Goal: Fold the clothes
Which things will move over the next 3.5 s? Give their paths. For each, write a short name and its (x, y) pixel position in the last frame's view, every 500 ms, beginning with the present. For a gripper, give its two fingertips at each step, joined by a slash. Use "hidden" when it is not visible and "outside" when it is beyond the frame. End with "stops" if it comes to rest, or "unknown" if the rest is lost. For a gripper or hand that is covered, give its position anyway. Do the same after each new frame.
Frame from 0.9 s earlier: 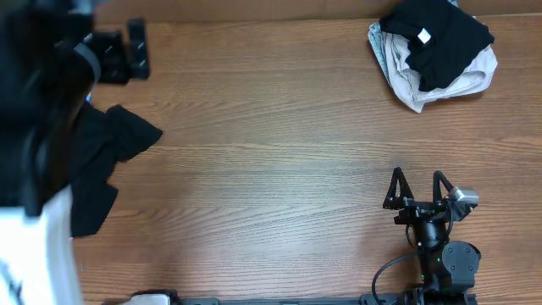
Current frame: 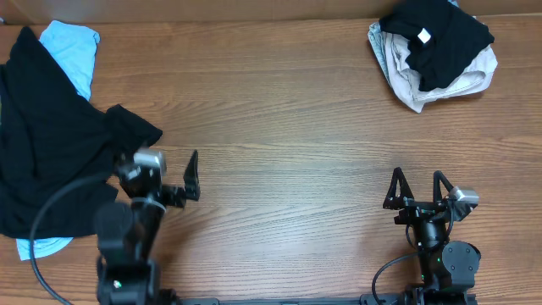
robot's left gripper: (147, 144)/(194, 151) (150, 171)/(195, 176) (145, 178)/(191, 181) stops

